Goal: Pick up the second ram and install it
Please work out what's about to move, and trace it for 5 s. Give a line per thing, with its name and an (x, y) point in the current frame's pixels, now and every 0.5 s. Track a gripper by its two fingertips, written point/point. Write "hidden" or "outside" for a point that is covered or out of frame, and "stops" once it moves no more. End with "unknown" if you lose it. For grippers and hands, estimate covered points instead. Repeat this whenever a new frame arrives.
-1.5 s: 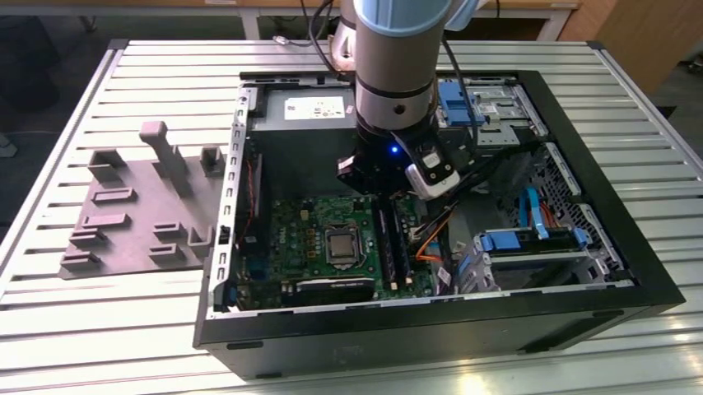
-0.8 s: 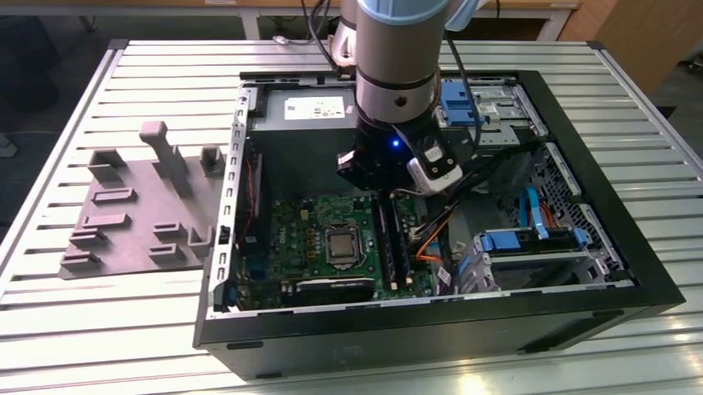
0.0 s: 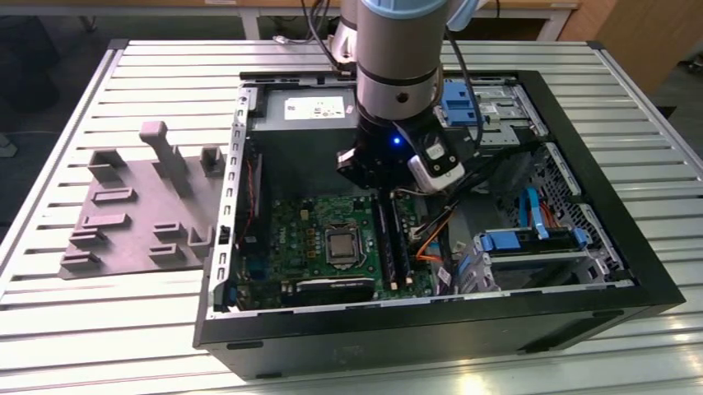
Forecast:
gripper: (384, 203)/(384, 203) (385, 208)/(385, 208) (386, 213)/(385, 213) (387, 217)/(386, 217) (387, 220)/(387, 220) (388, 223)/(387, 223) (388, 227)/(388, 227) (389, 231)/(389, 231) (390, 235)/(389, 235) (390, 239)/(390, 239) (391, 243)/(390, 243)

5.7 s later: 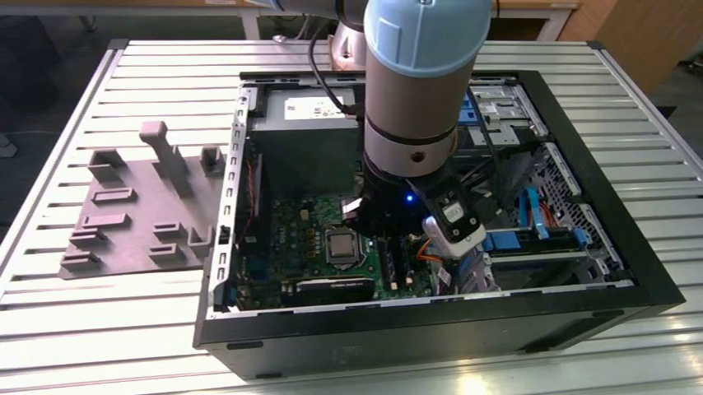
gripper: (392, 249)/(392, 249) (392, 250)/(392, 250) (393, 253)/(392, 253) (393, 256)/(392, 256) (393, 259)/(392, 259) (393, 261)/(393, 261) stops

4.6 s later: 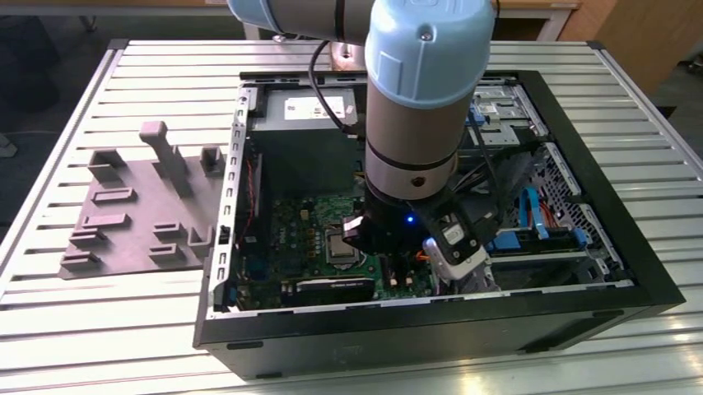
gripper: (392, 265)/(392, 265) (392, 265)/(392, 265) (392, 265)/(392, 265) (392, 265)/(392, 265) (394, 260)/(393, 260) (396, 253)/(396, 253) (397, 249)/(397, 249) (397, 246)/(396, 246) (394, 233)/(394, 233) (392, 221)/(392, 221) (394, 219)/(393, 219)

